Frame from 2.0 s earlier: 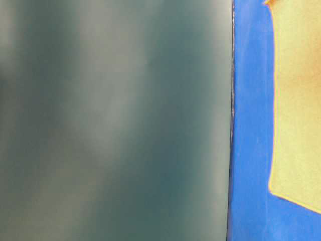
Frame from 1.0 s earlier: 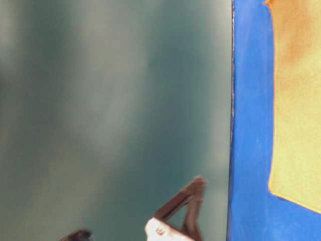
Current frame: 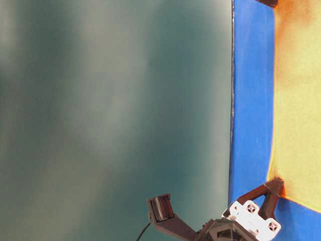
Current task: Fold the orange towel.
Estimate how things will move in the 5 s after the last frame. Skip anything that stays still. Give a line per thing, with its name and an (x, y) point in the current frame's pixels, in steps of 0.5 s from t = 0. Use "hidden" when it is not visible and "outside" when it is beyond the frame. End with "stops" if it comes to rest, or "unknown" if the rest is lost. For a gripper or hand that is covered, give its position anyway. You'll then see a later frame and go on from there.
orange towel: (298, 103) (297, 105) (287, 104) (289, 103) (313, 101) hidden hidden hidden hidden hidden hidden
robot's left gripper: (268, 187) (262, 183) (236, 186) (249, 206) outside outside outside outside (263, 199) (313, 205) outside

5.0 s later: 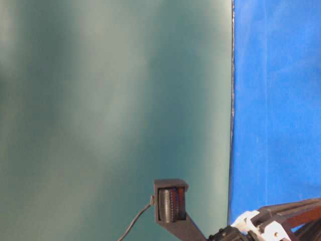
orange towel: hidden hidden (259, 116) (257, 113) (255, 107) (252, 102) (252, 88) (259, 36) (275, 37) (283, 82) (284, 88)
robot's left gripper: outside outside (223, 210) (178, 218) (195, 193) (195, 132) (192, 125) (204, 18) (260, 36) (311, 143) outside
robot's right gripper: outside outside outside outside (181, 4) (161, 80) (156, 98) (162, 53) (174, 53) (200, 101) (199, 109)

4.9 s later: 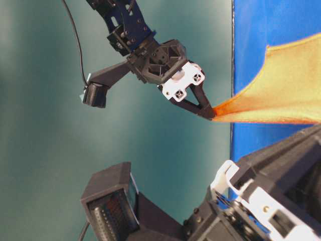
orange towel: (283, 87) (286, 92) (290, 104) (290, 104) (290, 104) (290, 104) (290, 104) (290, 104) (290, 104) (286, 104) (282, 105)
robot's left gripper: outside outside (200, 198) (143, 234) outside (148, 210) (201, 149) (240, 150) (255, 148) (246, 151) (232, 154)
robot's right gripper: (200, 108) (196, 110) (175, 96) (141, 7) outside (155, 8) (223, 46) (256, 60) (255, 63) (249, 67) (241, 70)

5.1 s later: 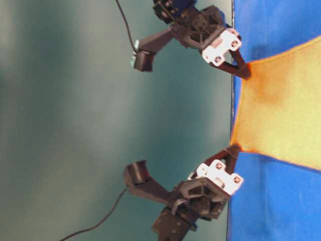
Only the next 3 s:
orange towel: (281, 105) (275, 101) (289, 96) (300, 99) (304, 99) (304, 98) (304, 96)
robot's left gripper: (226, 153) (215, 157) (262, 176) (306, 191) outside (293, 197) outside
robot's right gripper: (238, 68) (221, 54) (251, 29) (297, 14) outside (291, 15) outside

